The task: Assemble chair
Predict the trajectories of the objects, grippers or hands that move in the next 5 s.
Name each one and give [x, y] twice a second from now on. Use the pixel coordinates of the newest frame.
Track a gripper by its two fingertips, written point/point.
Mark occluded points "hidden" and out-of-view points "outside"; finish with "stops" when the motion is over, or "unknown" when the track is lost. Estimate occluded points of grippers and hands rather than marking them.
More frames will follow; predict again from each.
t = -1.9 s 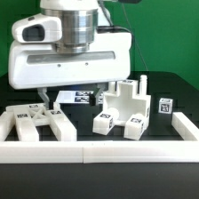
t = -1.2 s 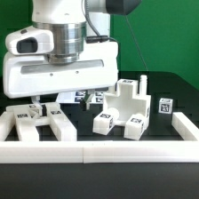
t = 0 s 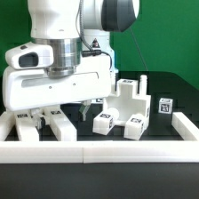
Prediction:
white chair back with legs: [42, 120] [42, 120] [42, 120] [42, 121] [42, 119] [40, 107] [39, 103] [43, 91] [51, 82] [59, 74] [69, 67]
gripper: [44, 127]/[76, 121] [45, 134]/[77, 128] [46, 135]/[77, 129] [56, 133]/[70, 131] [55, 130]/[69, 128] [54, 114]/[68, 112] [53, 113]/[67, 111] [54, 100]/[69, 98] [67, 92]/[81, 91] [68, 88]/[82, 88] [75, 73]/[89, 73]

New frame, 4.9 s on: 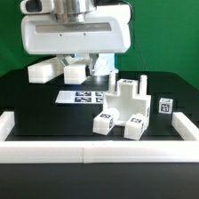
white chair back with legs: [65, 67] [84, 66] [103, 65] [120, 64] [126, 66] [125, 67] [125, 67] [125, 68] [125, 68] [125, 68] [129, 67]
gripper: [72, 75]/[86, 75] [79, 73]/[93, 73] [101, 64]/[114, 65] [123, 70]/[138, 70] [133, 72]/[147, 72] [131, 74]/[146, 74] [131, 74]/[146, 74] [130, 74]/[144, 75] [130, 75]/[144, 75] [130, 75]/[144, 76] [133, 74]/[147, 75]

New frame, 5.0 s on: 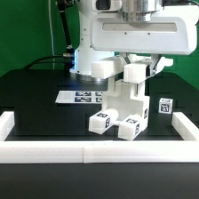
white chair back with legs: [129, 67] [129, 67] [129, 68] [128, 67] [128, 67] [129, 67] [129, 67] [128, 67] [128, 68] [128, 69] [127, 73]
gripper: [133, 74]/[147, 75] [133, 74]/[147, 76] [133, 74]/[147, 76] [133, 74]/[147, 75] [133, 73]/[147, 74] [133, 74]/[147, 75] [133, 75]/[147, 76] [133, 74]/[147, 75] [131, 75]/[145, 76] [131, 76]/[144, 78] [132, 78]/[145, 80]

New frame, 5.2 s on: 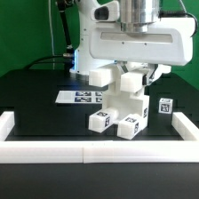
white chair back with legs: [127, 75] [124, 86] [124, 87] stops
gripper: [130, 82]/[144, 83] [129, 93]/[142, 95] [129, 96]/[142, 98] [127, 96]/[144, 98] [120, 95]/[151, 99] [126, 72]/[158, 73] [152, 59]/[183, 60] [159, 62]/[190, 63] [169, 67]/[197, 69] [175, 75]/outside [173, 82]/outside

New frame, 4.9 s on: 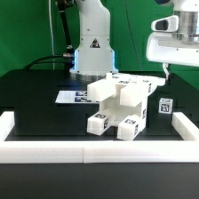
white chair back with legs: [123, 88] [123, 88] [121, 89] [111, 90] [102, 92] stops
white chair seat with legs: [119, 110] [119, 110] [116, 112] [107, 114] [97, 117] stops
gripper: [174, 81]/outside [170, 84]/[197, 88] [165, 84]/[192, 88] [157, 85]/[184, 88] [147, 86]/[175, 89] [153, 84]/[181, 87] [158, 91]/[186, 93] [157, 96]/[185, 99] [154, 100]/[181, 102] [154, 104]/[181, 107] [157, 106]/[179, 108]

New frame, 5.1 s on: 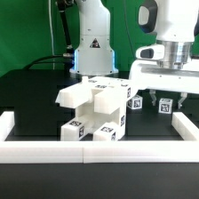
white chair back with legs: [100, 93] [100, 93] [100, 93] [100, 93] [100, 93] [100, 93] [100, 93] [100, 93] [100, 93] [99, 92] [96, 93]
white chair seat with legs: [96, 117] [96, 117] [96, 117] [96, 117] [96, 117] [96, 117] [96, 117] [96, 117] [96, 117] [94, 117] [91, 117]
white tagged cube nut: [166, 106] [167, 106] [161, 86] [156, 74] [148, 66] [132, 63] [126, 67] [120, 70] [118, 74] [116, 76] [113, 76]
gripper: [159, 106]/[176, 108] [162, 107]/[173, 108] [159, 90]/[171, 91] [150, 75]/[163, 76] [143, 68]/[156, 68] [126, 64]/[140, 64] [114, 68]/[129, 68] [112, 71]/[127, 71] [109, 76]/[124, 76] [108, 77]/[123, 78] [105, 78]/[120, 78]

